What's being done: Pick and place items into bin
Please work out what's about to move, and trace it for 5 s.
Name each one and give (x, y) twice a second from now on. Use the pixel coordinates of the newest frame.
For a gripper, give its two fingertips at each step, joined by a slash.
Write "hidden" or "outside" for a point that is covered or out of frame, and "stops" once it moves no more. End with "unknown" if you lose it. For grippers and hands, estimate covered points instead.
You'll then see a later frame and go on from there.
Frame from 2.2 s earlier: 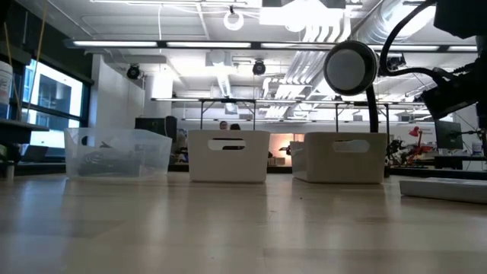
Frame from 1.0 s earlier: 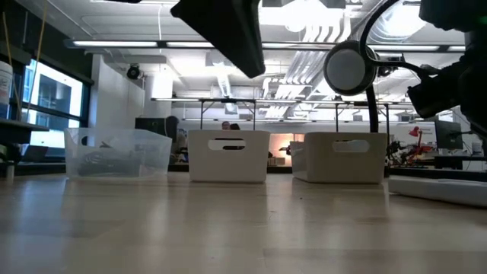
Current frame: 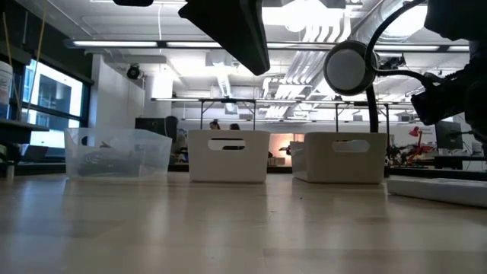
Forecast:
flat white box: (461, 190) (439, 193) (434, 194) stops
robot's left gripper: (267, 49)/(265, 49) (271, 47)/(269, 47) (337, 23)/(337, 21) (405, 67)/(406, 67) (395, 87)/(395, 87) (411, 115)/(411, 115) (415, 145)/(415, 145) (419, 151)/(419, 151) (415, 165)/(415, 165) (413, 165)/(413, 165) (417, 182)/(417, 182)
robot's right gripper: outside (475, 193)/(476, 195) (455, 184)/(456, 188) (457, 167)/(455, 176) (467, 161)/(464, 172) (467, 162)/(469, 178) (454, 160)/(456, 176) (444, 164)/(447, 179) (436, 168)/(439, 181) (445, 182)/(447, 195) (446, 176)/(447, 191)

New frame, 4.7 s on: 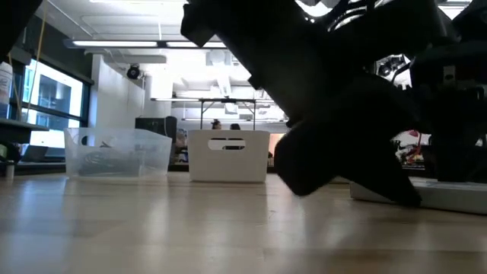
flat white box: (433, 194) (433, 194) (432, 195) (431, 196) (432, 188) (437, 145) (438, 164) (441, 161) (445, 161) (435, 151) (426, 104)
robot's left gripper: (415, 175)/(415, 175) (415, 182)/(415, 182) (413, 182)/(413, 182) (414, 183)/(414, 183) (412, 185)/(412, 185) (405, 183)/(405, 183) (406, 183)/(406, 183) (413, 178)/(413, 178) (367, 157)/(367, 157) (334, 143)/(334, 143) (244, 137)/(244, 137)
robot's right gripper: (442, 178)/(444, 192) (443, 169)/(445, 185) (459, 183)/(460, 197) (457, 186)/(458, 204) (456, 149)/(455, 172) (452, 104)/(449, 132) (450, 141)/(448, 163) (451, 153)/(451, 160) (451, 150)/(450, 159) (446, 135)/(444, 146) (424, 91)/(421, 105)

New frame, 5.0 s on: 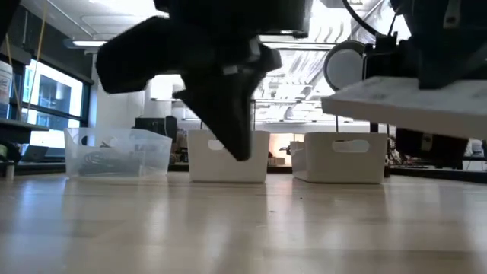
flat white box: (426, 104) (380, 3) (370, 40) (361, 74) (355, 99) (347, 110) (339, 120) (335, 126) hidden hidden hidden
robot's left gripper: (244, 137)/(244, 137) (215, 130)/(215, 130) (216, 123)/(216, 123) (243, 33)/(243, 34) (249, 22)/(249, 22) (254, 19)/(254, 19) stops
robot's right gripper: (424, 91)/(421, 105) (371, 1)/(368, 13) (364, 26)/(363, 34) (363, 75)/(363, 80) (355, 94)/(356, 98) (346, 106)/(348, 109) (335, 116)/(337, 119) (331, 125)/(333, 128) (330, 124)/(334, 129) (329, 119)/(334, 126) (331, 94)/(334, 102)

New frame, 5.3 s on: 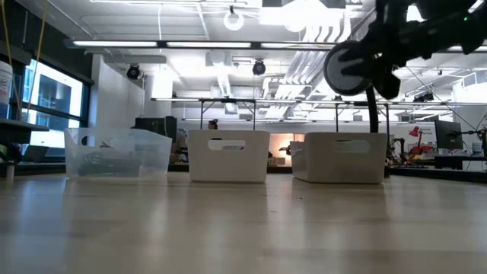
robot's left gripper: outside outside outside (294, 25)/(294, 25) outside (210, 15)/(210, 15) (171, 26)/(171, 26) (142, 16)/(142, 16) (144, 16)/(144, 16) (130, 0)/(130, 0) (124, 3)/(124, 3)
robot's right gripper: (339, 60)/(339, 70) (362, 20)/(358, 32) (375, 27)/(372, 36) (394, 37)/(391, 44) (397, 19)/(395, 27) (378, 34)/(376, 41) (374, 40)/(374, 47) (374, 42)/(374, 49) (374, 47)/(374, 53) (382, 34)/(382, 41) (380, 34)/(377, 42)

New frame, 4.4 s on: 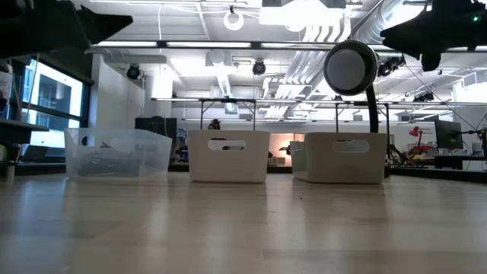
robot's left gripper: (134, 4)/(134, 4) (124, 2)/(124, 2) (127, 15)/(127, 15) (127, 19)/(127, 19) (121, 20)/(121, 20) (120, 32)/(120, 32) (119, 40)/(119, 40) stops
robot's right gripper: (383, 33)/(383, 39) (380, 31)/(378, 40) (379, 57)/(378, 64) (382, 74)/(381, 80) (384, 73)/(382, 79) (378, 82)/(377, 86) (379, 85)/(376, 89) stops

